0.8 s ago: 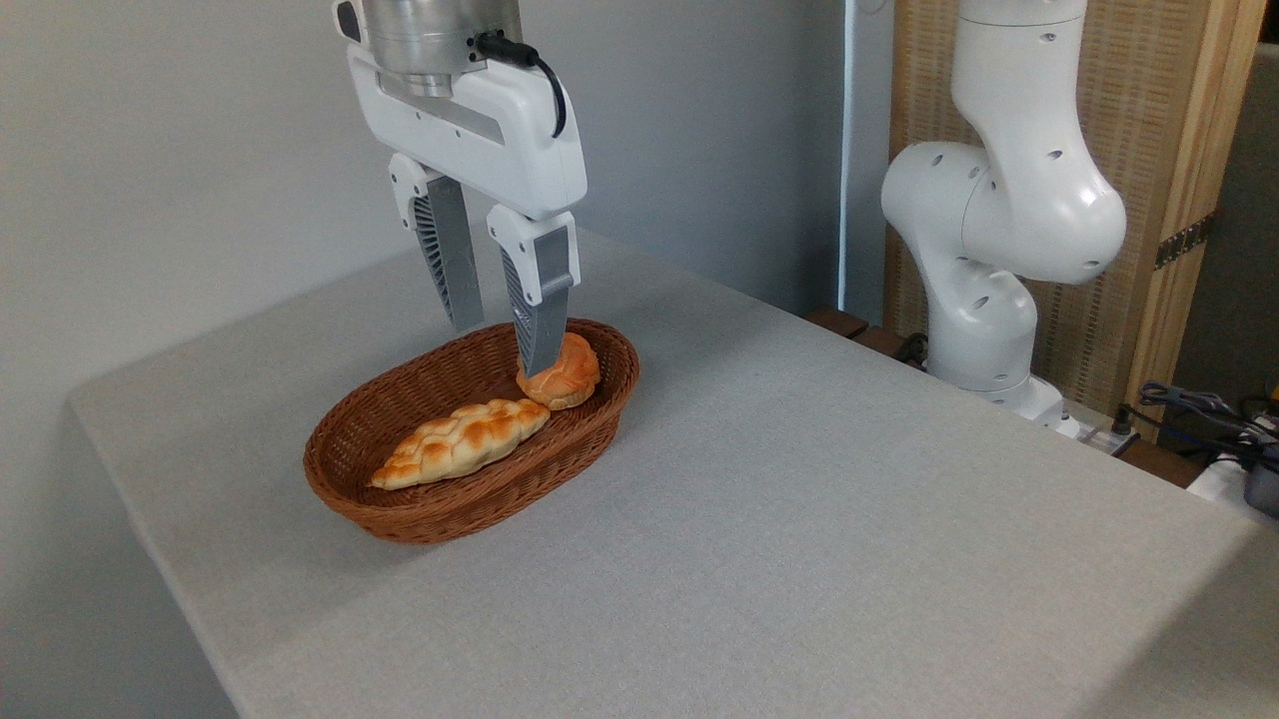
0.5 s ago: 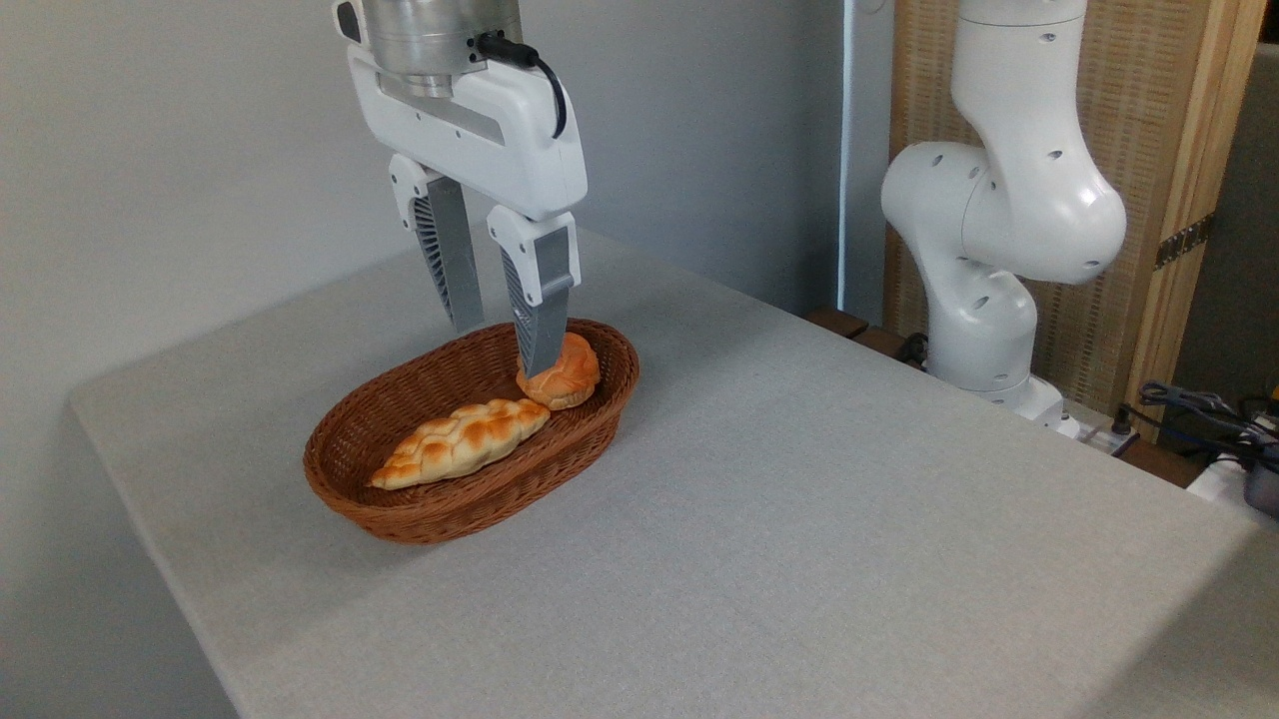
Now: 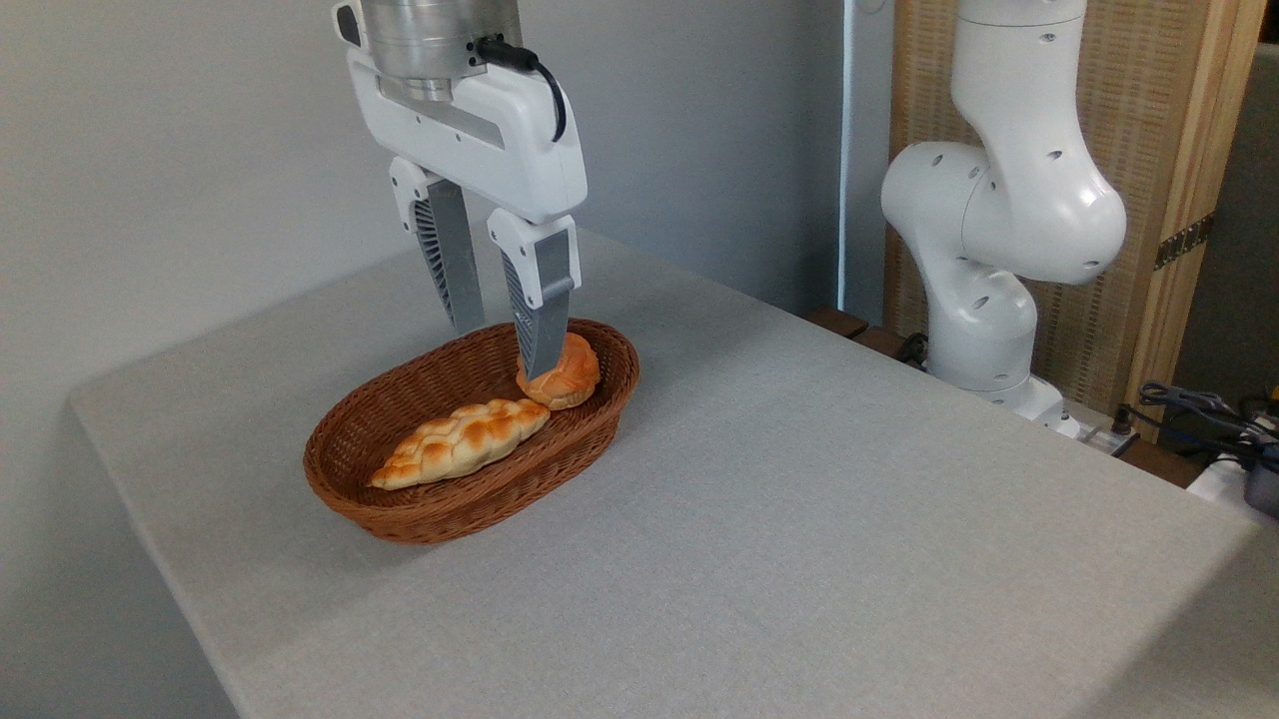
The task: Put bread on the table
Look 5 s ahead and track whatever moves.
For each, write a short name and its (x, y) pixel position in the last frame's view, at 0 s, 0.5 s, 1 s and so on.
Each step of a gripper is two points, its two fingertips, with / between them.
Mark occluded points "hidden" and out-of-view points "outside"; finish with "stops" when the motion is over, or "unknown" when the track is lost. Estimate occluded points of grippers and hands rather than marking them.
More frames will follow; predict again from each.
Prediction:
round orange bread roll: (558, 372) (558, 372) (558, 372) (558, 372) (558, 372) (559, 373) (558, 370) (505, 334) (554, 439) (598, 546) (611, 585)
white gripper with gray fingers: (470, 332)/(540, 375) (482, 337)/(552, 382) (502, 333)/(558, 379) (521, 333)/(566, 379) (539, 349)/(577, 389) (549, 360)/(580, 392) (553, 363)/(572, 382) (501, 322)/(518, 341) (544, 417)/(570, 443) (554, 501)/(587, 535) (529, 487)/(572, 527)

